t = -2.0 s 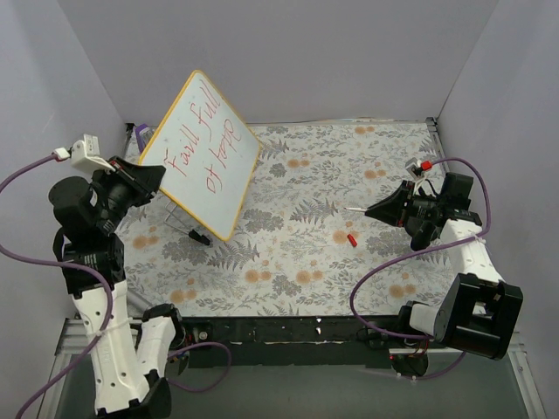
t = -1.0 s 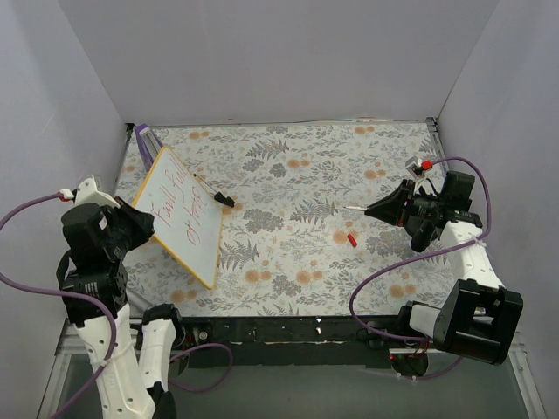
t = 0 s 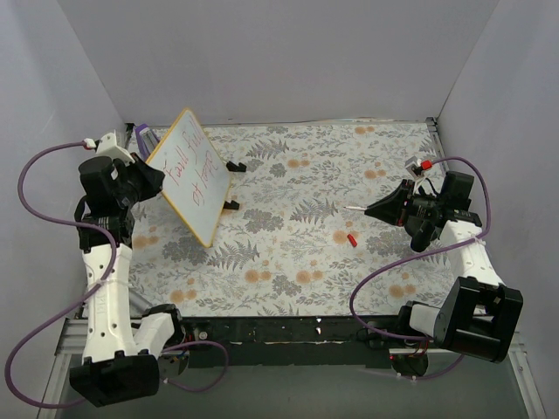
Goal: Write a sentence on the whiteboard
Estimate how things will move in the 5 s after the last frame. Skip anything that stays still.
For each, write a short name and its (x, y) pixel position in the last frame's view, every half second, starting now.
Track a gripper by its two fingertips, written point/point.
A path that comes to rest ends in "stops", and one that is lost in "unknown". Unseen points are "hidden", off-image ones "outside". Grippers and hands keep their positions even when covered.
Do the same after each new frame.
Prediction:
yellow-framed whiteboard: (192, 175) (192, 167) (196, 155) (202, 155) (202, 156) (195, 163) (191, 167) stops
robot's left gripper: (159, 173)/(162, 172) (157, 170)/(159, 169) (160, 148)/(162, 147) (171, 160)/(174, 160) (170, 169)/(173, 169) (156, 184)/(163, 182) (153, 193)/(165, 189) (147, 194)/(170, 188) (127, 194)/(155, 179) (159, 184)/(181, 168) (280, 238)/(309, 231)

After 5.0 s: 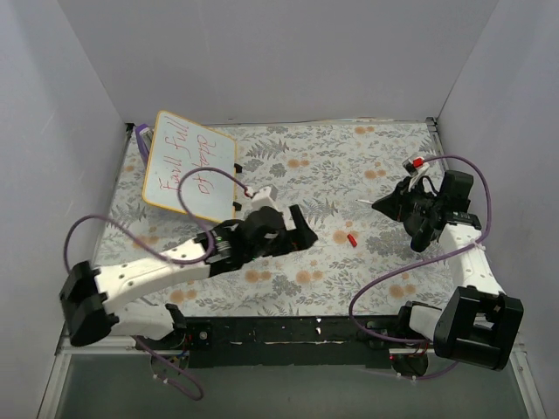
white marker pen: (376, 204) (393, 197) (394, 197) (394, 197) (393, 197) (391, 199) (389, 199) (388, 199) (354, 217) (327, 238) (317, 248)
red marker cap: (352, 240) hidden hidden hidden hidden hidden hidden (300, 245) hidden hidden hidden
robot's left gripper: (284, 241)/(314, 234) (327, 255)/(352, 247) (347, 246)/(364, 240) (339, 243)/(351, 239) (314, 246)/(323, 245) (294, 247)/(302, 250) (294, 246)/(302, 250) (299, 246)/(302, 248) (283, 251)/(285, 254) (278, 255)/(280, 258) (279, 260)/(281, 263)
robot's right gripper: (373, 203)/(375, 202) (387, 194)/(389, 194) (388, 194)/(390, 194) (389, 194)/(391, 193) (388, 194)/(390, 194) (386, 196)/(388, 195) (384, 196)/(386, 196) (383, 196)/(385, 196) (348, 215)/(349, 214) (322, 241)/(322, 241) (313, 247)/(314, 247)

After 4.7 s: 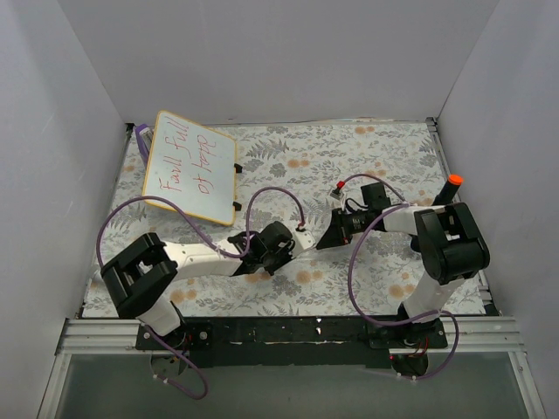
robot's left gripper: (279, 258)/(280, 261) (281, 260)/(283, 263) (283, 261)/(285, 264) (284, 260)/(285, 264) (287, 261)/(289, 264) (295, 257)/(296, 260) (296, 246)/(301, 255) (274, 236)/(295, 259) (286, 256)/(299, 273) (298, 259)/(300, 262) (300, 250)/(302, 253)
robot's right gripper: (316, 245)/(317, 245) (310, 248)/(311, 248) (310, 249)/(310, 249) (308, 251)/(308, 250) (307, 252)/(308, 252) (306, 251)/(306, 251) (306, 252)/(306, 251) (306, 253)/(306, 252) (306, 253)/(306, 252) (306, 252)/(306, 251) (306, 243)/(306, 243)

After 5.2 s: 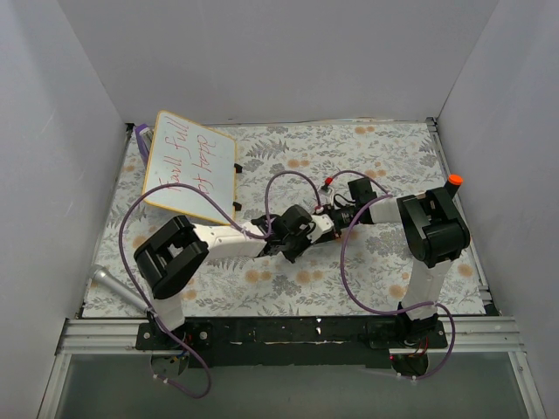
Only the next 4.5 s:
red marker cap: hidden (293, 260) (293, 262) hidden hidden (302, 256) (300, 237) (303, 223) stops
robot's left gripper: (300, 250)/(302, 253) (299, 235)/(310, 248) (284, 240)/(301, 260) (290, 260)/(298, 269) (299, 256)/(301, 259) (284, 225)/(306, 247) (233, 221)/(262, 233) (218, 233)/(246, 238) (181, 208)/(215, 213) (179, 223)/(210, 233)
robot's right gripper: (306, 243)/(306, 242) (304, 250)/(304, 250) (304, 252)/(305, 251) (304, 252)/(305, 252) (307, 247)/(307, 247) (312, 247)/(312, 247) (316, 232)/(321, 229) (340, 187)/(350, 171) (381, 185)/(409, 168) (397, 187)/(429, 179)

